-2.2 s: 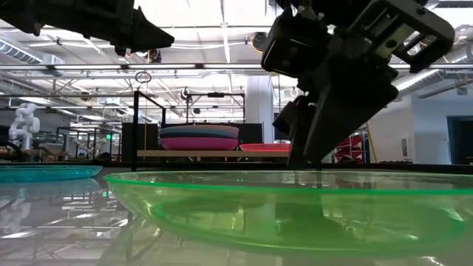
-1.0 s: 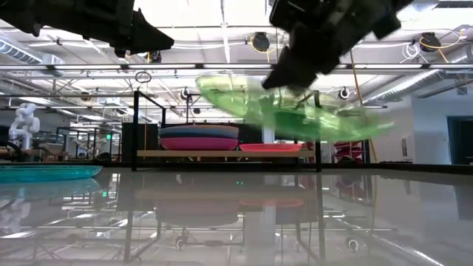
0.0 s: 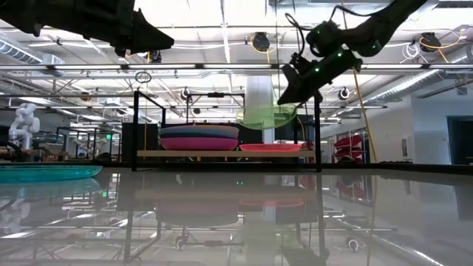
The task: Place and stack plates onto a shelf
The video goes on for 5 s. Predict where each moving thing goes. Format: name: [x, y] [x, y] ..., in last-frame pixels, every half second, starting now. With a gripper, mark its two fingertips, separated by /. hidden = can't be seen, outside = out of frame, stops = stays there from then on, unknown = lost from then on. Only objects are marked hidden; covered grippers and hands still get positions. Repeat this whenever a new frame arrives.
translucent green plate: [267, 117] [266, 119] [266, 121] [281, 130] [286, 129] [283, 99] [284, 106] [285, 124] [286, 136] [287, 142] [290, 145]
translucent red plate: [271, 148] [271, 148] [271, 148] [283, 148] [287, 149] [287, 149] [287, 149] [286, 149] [285, 149] [285, 148] [289, 148]
wooden shelf with black frame: [226, 143] [227, 143] [227, 143] [242, 143] [248, 143] stops
stack of opaque coloured plates: [199, 137] [199, 137] [200, 137] [212, 138] [216, 138] stops
robot's right gripper: [278, 106]/[278, 106] [280, 118]/[280, 118] [280, 115]/[280, 115] [288, 118]/[288, 118] [281, 109]/[281, 109] [282, 71]/[282, 71] [280, 86]/[280, 86] [272, 109]/[272, 109] [275, 130]/[275, 130] [282, 134]/[282, 134] [284, 141]/[284, 141]

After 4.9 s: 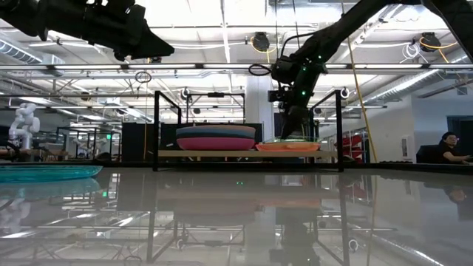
translucent teal plate: [41, 173] [41, 173] [41, 173] [41, 173] [41, 173] [41, 173] [41, 173] [41, 173] [41, 173] [41, 168] [78, 156]
robot's left gripper: [171, 53]/[175, 50] [171, 53]/[175, 50] [171, 53]/[175, 50] [176, 47]/[178, 43] [151, 79]/[147, 77] [82, 139]/[72, 137] [29, 145]/[17, 147] [15, 154]/[2, 159] [10, 163]/outside [2, 184]/outside [26, 162]/[26, 162]
robot's right gripper: [283, 138]/[283, 138] [283, 140]/[282, 138] [268, 91]/[268, 90] outside outside outside outside outside outside/[313, 1] stops

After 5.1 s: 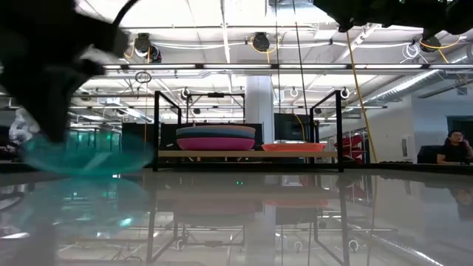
translucent teal plate: [87, 154] [187, 109] [271, 79] [290, 109] [297, 122] [299, 134] [296, 138] [295, 141] [294, 143] stops
robot's left gripper: [55, 144]/[55, 144] [201, 69]/[201, 70] [258, 77]/[258, 77] [276, 115]/[276, 115] [282, 127]/[282, 127] [279, 127]/[278, 130] [275, 126]/[273, 132] [270, 88]/[270, 97] [207, 14]/[208, 13] [132, 26]/[131, 23] [108, 33]/[106, 30]
robot's right gripper: outside/[313, 1] outside outside outside outside outside outside outside outside outside outside

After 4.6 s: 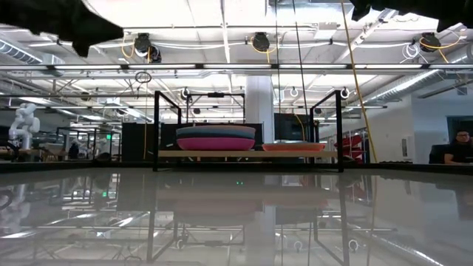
robot's left gripper: [125, 34]/[124, 31] [108, 38]/[106, 35] [108, 43]/[106, 40] [105, 49]/[102, 45] [116, 71]/[114, 68] stops
robot's right gripper: outside outside/[351, 1] [361, 40]/[359, 44] [364, 63]/[363, 66] [358, 87]/[357, 89] stops

